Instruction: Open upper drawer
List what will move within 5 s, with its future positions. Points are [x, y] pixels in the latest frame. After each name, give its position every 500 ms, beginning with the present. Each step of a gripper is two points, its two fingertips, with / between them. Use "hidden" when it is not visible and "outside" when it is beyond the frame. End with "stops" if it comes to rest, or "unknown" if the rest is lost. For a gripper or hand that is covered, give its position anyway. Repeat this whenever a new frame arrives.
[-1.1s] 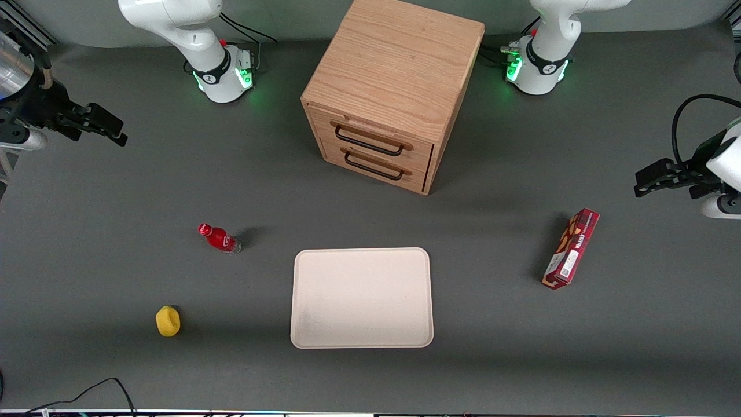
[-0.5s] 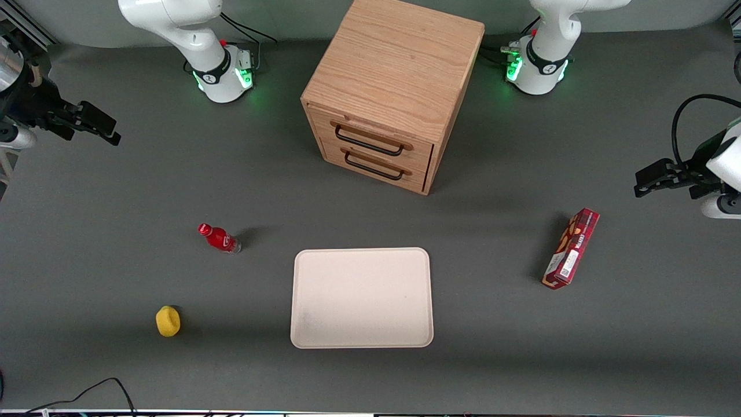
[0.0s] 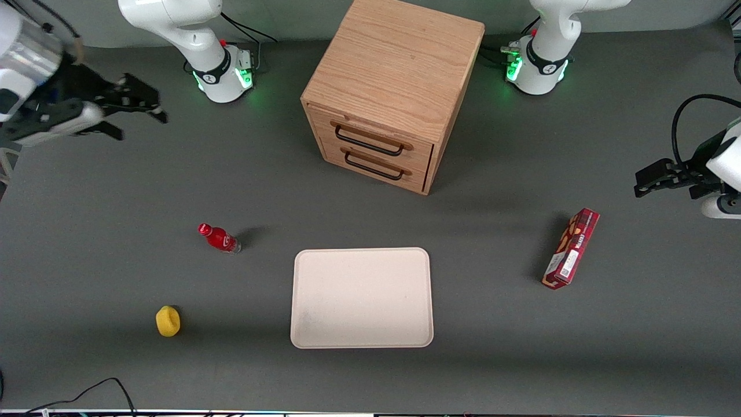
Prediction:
wooden upper drawer with black handle: [390, 95] [390, 95] [390, 95] [390, 95] [390, 95] [390, 95] [384, 109] [377, 126] [369, 143] [361, 160] [355, 174]
gripper: [126, 136]/[166, 120] [236, 139]/[259, 102] [314, 155]/[330, 120] [343, 170]/[359, 139] [352, 166]/[369, 136] [355, 172]/[373, 143] [352, 186]/[370, 157] [338, 210]/[357, 182] [329, 223]/[349, 196] [318, 242]/[339, 215] [304, 258]/[325, 230]

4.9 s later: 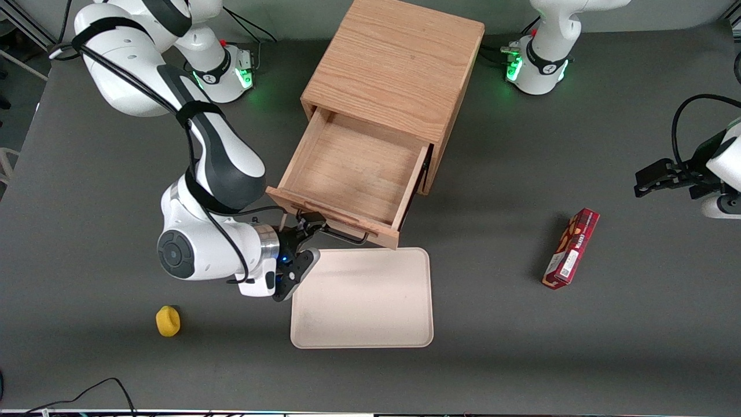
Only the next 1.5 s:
gripper: [306, 256]/[327, 228] [294, 268]/[315, 238] [240, 240]/[275, 210] [140, 144]/[190, 132]

